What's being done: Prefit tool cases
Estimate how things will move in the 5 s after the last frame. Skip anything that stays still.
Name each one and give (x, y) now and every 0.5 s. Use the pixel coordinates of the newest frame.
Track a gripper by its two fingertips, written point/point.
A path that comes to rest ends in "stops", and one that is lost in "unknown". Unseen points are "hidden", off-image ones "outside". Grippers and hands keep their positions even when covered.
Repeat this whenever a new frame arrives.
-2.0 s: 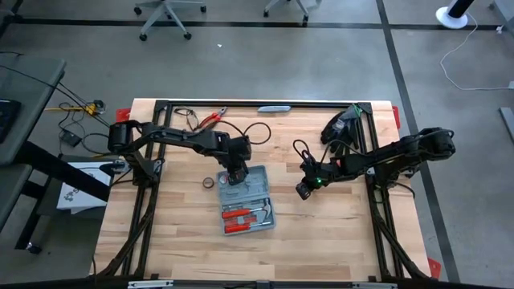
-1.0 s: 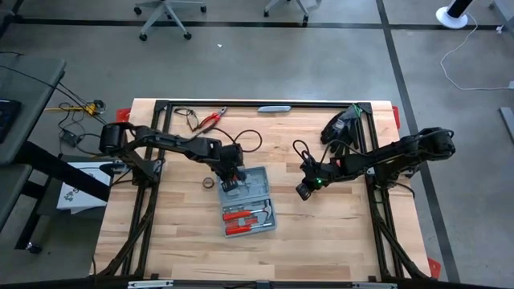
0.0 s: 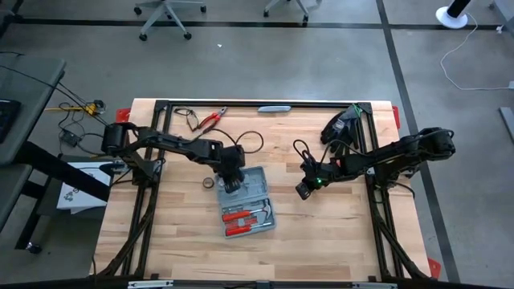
robot's left gripper: (237, 178)/(237, 178) (218, 172)/(218, 172) (210, 183)/(212, 188) (208, 183)/(210, 188) (211, 184)/(212, 188) (213, 184)/(214, 188) (213, 185)/(214, 189) (212, 187)/(212, 188) (226, 183)/(226, 183) (232, 180)/(232, 180) (235, 182)/(235, 183)

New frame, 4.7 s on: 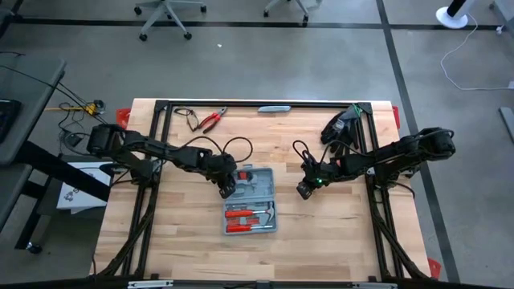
robot's left gripper: (232, 182)/(232, 182) (235, 182)/(235, 183) (236, 182)/(236, 183) (235, 182)/(236, 183) (235, 181)/(237, 186) (223, 174)/(227, 179) (219, 174)/(219, 174) (224, 173)/(224, 173) (227, 182)/(227, 182) (232, 185)/(232, 185) (230, 179)/(230, 179)
robot's right gripper: (300, 184)/(300, 184) (300, 184)/(300, 184) (300, 184)/(300, 184) (300, 183)/(300, 183) (300, 183)/(300, 183) (295, 183)/(295, 183) (276, 173)/(276, 173) (239, 176)/(239, 176) (238, 181)/(238, 181) stops

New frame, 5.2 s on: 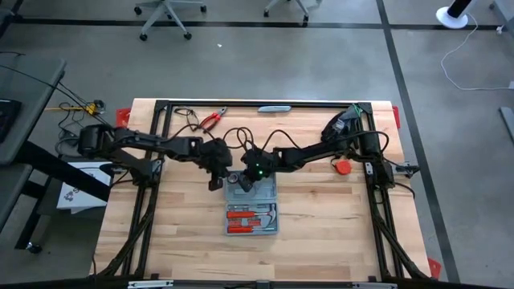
robot's left gripper: (230, 175)/(230, 175) (231, 177)/(231, 177) (232, 178)/(232, 178) (232, 182)/(232, 182) (233, 180)/(233, 180) (234, 179)/(234, 179) (234, 178)/(234, 178) (234, 162)/(234, 162) (234, 164)/(234, 164) (233, 161)/(233, 161) (244, 157)/(244, 157)
robot's right gripper: (239, 178)/(239, 178) (238, 175)/(238, 175) (235, 177)/(235, 177) (239, 182)/(239, 182) (239, 181)/(239, 181) (241, 181)/(241, 181) (241, 178)/(241, 178) (272, 164)/(272, 164) (301, 170)/(301, 170) (299, 183)/(299, 183) (299, 183)/(299, 183)

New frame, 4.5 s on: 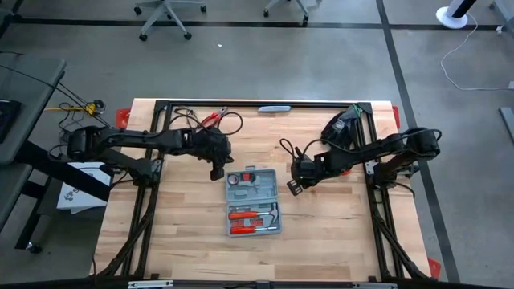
red tape measure: (343, 167) (343, 167) (343, 167) (343, 167) (343, 167) (343, 167) (343, 167) (343, 167) (335, 166) (313, 161) (292, 156)
robot's left gripper: (233, 161)/(233, 161) (244, 157)/(244, 157) (247, 154)/(247, 154) (247, 153)/(247, 153) (247, 153)/(247, 153) (245, 155)/(245, 155) (244, 155)/(244, 155) (244, 156)/(244, 156) (240, 159)/(240, 159) stops
robot's right gripper: (299, 183)/(299, 183) (299, 183)/(299, 183) (299, 181)/(299, 181) (296, 178)/(302, 176) (305, 178)/(314, 174) (315, 166)/(324, 164) (323, 162)/(333, 160) (323, 163)/(332, 161) (327, 166)/(332, 165) (308, 160)/(308, 160) (287, 144)/(287, 144)

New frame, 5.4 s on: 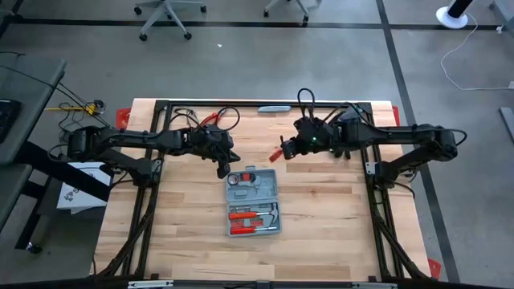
red tape measure: (276, 155) (275, 161) (273, 173) (274, 175) (275, 175) (272, 176) (270, 178) (267, 179) stops
robot's left gripper: (240, 159)/(240, 159) (240, 157)/(240, 157) (240, 157)/(240, 157) (240, 157)/(240, 157) (240, 157)/(240, 157) (240, 160)/(240, 160) (240, 161)/(240, 161) (240, 162)/(240, 162) (237, 165)/(237, 165) (239, 147)/(239, 147) (235, 148)/(235, 148)
robot's right gripper: (283, 145)/(283, 145) (280, 153)/(280, 153) (276, 164)/(276, 164) (275, 165)/(275, 165) (275, 165)/(275, 165) (271, 175)/(271, 175) (268, 169)/(268, 169) (264, 170)/(264, 170) (261, 178)/(261, 178) (261, 174)/(261, 174) (263, 169)/(263, 169)

